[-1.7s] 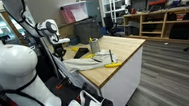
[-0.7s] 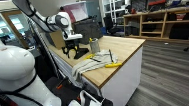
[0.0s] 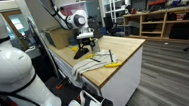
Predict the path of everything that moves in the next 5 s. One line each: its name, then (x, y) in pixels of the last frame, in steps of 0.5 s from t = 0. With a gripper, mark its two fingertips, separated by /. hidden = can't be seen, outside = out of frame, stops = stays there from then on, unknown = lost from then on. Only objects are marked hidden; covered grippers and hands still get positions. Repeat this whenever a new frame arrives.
gripper: (93, 51)/(84, 52) (93, 53)/(85, 53) (93, 51)/(88, 51) (90, 51)/(85, 51) (90, 52)/(86, 51) (90, 61)/(89, 58) (88, 62)/(89, 58) (89, 60)/(92, 57) (85, 58)/(90, 55) (84, 56)/(89, 54) (85, 58)/(91, 55)

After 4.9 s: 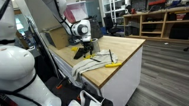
yellow T-handle hex key: (92, 58) (92, 58) (92, 58) (92, 58) (91, 58) (89, 56) (87, 53) (87, 55) (86, 62) stops
gripper: (85, 58)/(91, 55) (85, 59)/(91, 56) (86, 59)/(91, 57) (87, 59)/(90, 57) (88, 58)/(89, 57) (86, 55)/(87, 55) (84, 52)/(85, 51) (84, 53)/(85, 53) (85, 58)/(86, 57) (84, 58)/(85, 57) (80, 57)/(83, 54)

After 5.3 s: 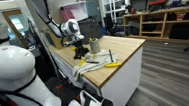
yellow T-handle hex key: (86, 62) (86, 62) (86, 62) (86, 62) (86, 62) (86, 62) (86, 63) (87, 63) (87, 60) (88, 56) (85, 55)
gripper: (81, 59)/(84, 57) (79, 62)/(83, 60) (81, 64)/(84, 62) (82, 64)/(85, 62) (82, 64)/(86, 62) (82, 64)/(85, 62) (83, 64)/(84, 63) (83, 64)/(84, 64) (84, 60)/(85, 59) (85, 56)/(86, 55) (81, 55)/(81, 55)

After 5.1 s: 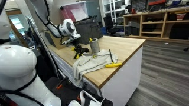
yellow T-handle hex key: (84, 55) (87, 56) (88, 58) (89, 61) stops
gripper: (81, 56)/(81, 55) (83, 57)/(83, 56) (85, 59)/(84, 58) (88, 59)/(87, 60) (89, 59)/(86, 60) (86, 63)/(83, 63) (87, 64)/(84, 63) (88, 63)/(86, 61) (88, 64)/(85, 62) (89, 63)/(86, 63) (90, 64)/(86, 64)

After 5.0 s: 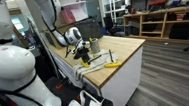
yellow T-handle hex key: (89, 61) (89, 61) (90, 62) (90, 63) (90, 63) (90, 63) (90, 63) (91, 62) (91, 60) (88, 52) (85, 44)
gripper: (90, 64)/(86, 64) (91, 63)/(87, 62) (92, 63)/(87, 64) (93, 65)/(88, 66) (94, 67)/(88, 66) (93, 67)/(87, 64) (89, 65)/(87, 64) (88, 65)/(87, 65) (90, 62)/(89, 62) (86, 54)/(86, 53) (82, 45)/(82, 45)

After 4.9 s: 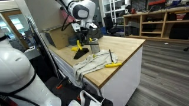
yellow T-handle hex key: (85, 45) (85, 41) (84, 38) (83, 34) (84, 35) (83, 34) (83, 35) (84, 35) (86, 37) (88, 39) (91, 40)
gripper: (83, 46)/(82, 45) (81, 42)/(81, 41) (81, 37)/(80, 36) (80, 35)/(80, 34) (81, 36)/(81, 35) (81, 34)/(81, 33) (79, 34)/(79, 33) (81, 35)/(81, 34) (84, 36)/(85, 35) (87, 38)/(87, 37) (89, 39)/(90, 38)

